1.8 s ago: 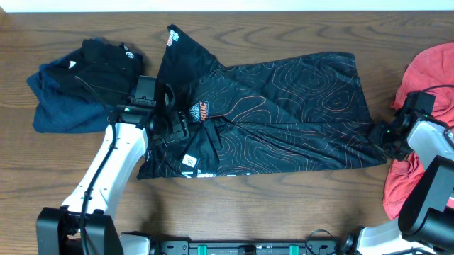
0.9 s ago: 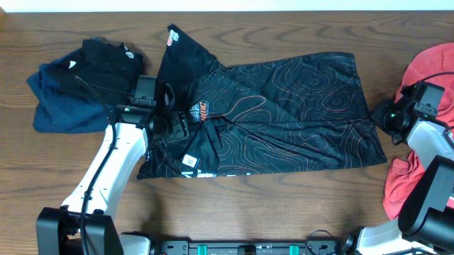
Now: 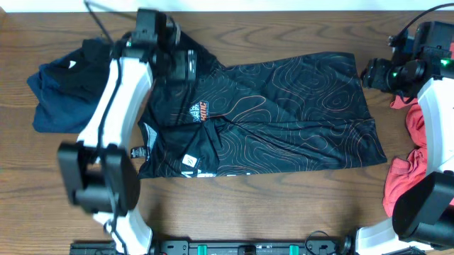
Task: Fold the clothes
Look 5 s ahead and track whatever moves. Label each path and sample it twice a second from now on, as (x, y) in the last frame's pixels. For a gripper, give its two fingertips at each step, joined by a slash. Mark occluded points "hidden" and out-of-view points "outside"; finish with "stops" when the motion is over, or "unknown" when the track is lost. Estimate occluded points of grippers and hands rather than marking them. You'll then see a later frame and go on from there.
black patterned jersey: (257, 118) (257, 118) (257, 118) (257, 118) (257, 118) (257, 118) (257, 118) (257, 119) (257, 123) (257, 131) (257, 140)
robot's left gripper: (166, 58)/(199, 59) (155, 36)/(185, 39) (160, 34)/(188, 37) (182, 42)/(189, 43) (189, 57)/(189, 57) (186, 48)/(187, 48) (186, 52)/(187, 52) (186, 56)/(187, 56) (184, 65)/(184, 65) (179, 92)/(180, 92) (179, 117)/(180, 117)
robot's right gripper: (362, 76)/(385, 82) (359, 83)/(381, 89) (359, 86)/(380, 91) (355, 84)/(375, 89) (357, 66)/(382, 71) (343, 56)/(367, 59) (334, 55)/(354, 57) (347, 58)/(347, 58) (361, 69)/(361, 69) (374, 97)/(374, 97) (378, 117)/(378, 117)

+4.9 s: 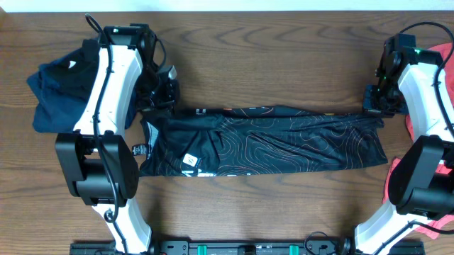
robot's left gripper: (179, 111)/(180, 111) (179, 133)/(179, 133) (171, 139)/(185, 136) (171, 138)/(186, 136) (172, 134)/(186, 132) (173, 134)/(187, 132) (187, 132)/(205, 130) (211, 144)/(229, 143) (252, 150)/(270, 146) (246, 153)/(263, 145) (238, 151)/(254, 141)
robot's right gripper: (377, 116)/(377, 116) (381, 118)/(381, 118) (382, 117)/(382, 117) (382, 117)/(382, 117) (383, 124)/(388, 125) (383, 129)/(402, 131) (367, 128)/(385, 132) (364, 133)/(381, 137) stops

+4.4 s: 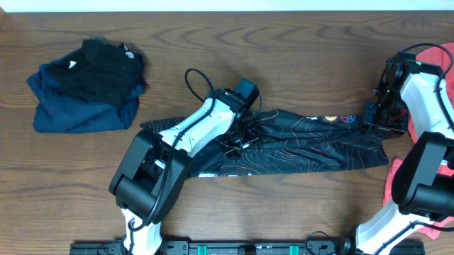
black patterned jersey: (260, 144) (259, 144) (259, 144) (254, 145) (251, 147) stops
robot's left gripper: (248, 154)/(266, 146) (239, 150)/(256, 140) (239, 152)/(245, 148) (221, 157)/(223, 156) (218, 162)/(229, 156) (203, 145)/(228, 138) (179, 137)/(204, 129) stops
robot's right gripper: (364, 133)/(382, 137) (364, 133)/(382, 137) (364, 133)/(382, 137) (364, 133)/(382, 137) (365, 136)/(388, 141) (358, 140)/(383, 144) (348, 145)/(371, 148) (350, 147)/(375, 149) (351, 148)/(377, 149) (349, 149)/(373, 150) (351, 149)/(370, 150)

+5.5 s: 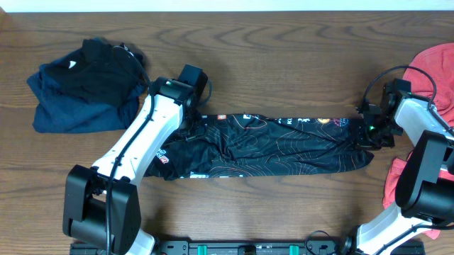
black patterned jersey: (250, 146) (274, 145) (262, 145) (254, 145) stops
robot's left gripper: (175, 138)/(201, 131) (151, 128)/(179, 118) (147, 129)/(176, 118) (145, 131)/(178, 118) stops
robot's right gripper: (357, 147)/(357, 147) (387, 136)/(387, 136) (358, 127)/(358, 127) (316, 126)/(316, 126) (295, 131)/(299, 130) (277, 141)/(299, 134) (297, 137)/(313, 135) (292, 135)/(309, 136) (266, 149)/(281, 146) (269, 143)/(283, 138) (286, 123)/(305, 120)

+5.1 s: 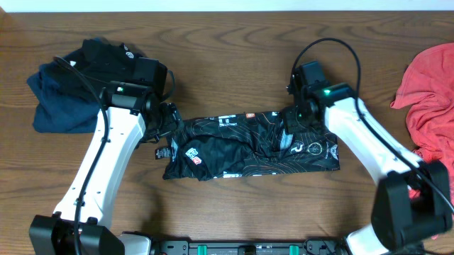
black patterned jersey: (250, 145) (250, 145) (250, 145) (249, 145) (248, 145) (248, 145) (248, 145) (248, 145) (245, 146) (223, 145) (229, 145)
robot's left gripper: (145, 132)/(178, 120) (145, 132)/(178, 120) (145, 132)/(178, 120) (145, 132)/(178, 120) (145, 133)/(178, 120) (145, 137)/(179, 125) (168, 147)/(199, 139) (171, 153)/(200, 143) (194, 147)/(195, 146) (156, 131)/(156, 131) (200, 126)/(200, 126)
robot's right gripper: (286, 126)/(304, 124) (274, 132)/(291, 131) (283, 134)/(285, 134) (274, 139)/(274, 139) (268, 146)/(277, 143) (269, 113)/(301, 106) (294, 113)/(328, 112) (295, 115)/(329, 113) (295, 115)/(329, 114) (301, 116)/(336, 114) (325, 112)/(361, 117)

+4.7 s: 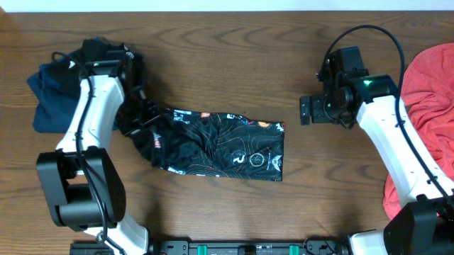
black patterned jersey: (211, 145) (231, 146) (238, 148) (243, 149) (249, 150) (255, 150) (260, 151) stops
robot's left gripper: (160, 126)/(160, 125) (218, 126)/(219, 125) (241, 132)/(241, 132) (259, 135)/(260, 135) (270, 133)/(271, 133) (273, 129)/(276, 129) (282, 138)/(285, 138) (279, 141)/(298, 145) (210, 102)/(228, 98) (204, 112)/(222, 107) (204, 113)/(221, 109)
robot's right gripper: (303, 115)/(338, 114) (332, 114)/(368, 120) (337, 116)/(373, 124) (337, 118)/(373, 126) (337, 119)/(373, 127) (337, 120)/(373, 128) (337, 120)/(373, 128) (337, 120)/(373, 127) (290, 116)/(315, 113) (242, 140)/(263, 131) (286, 141)/(316, 136)

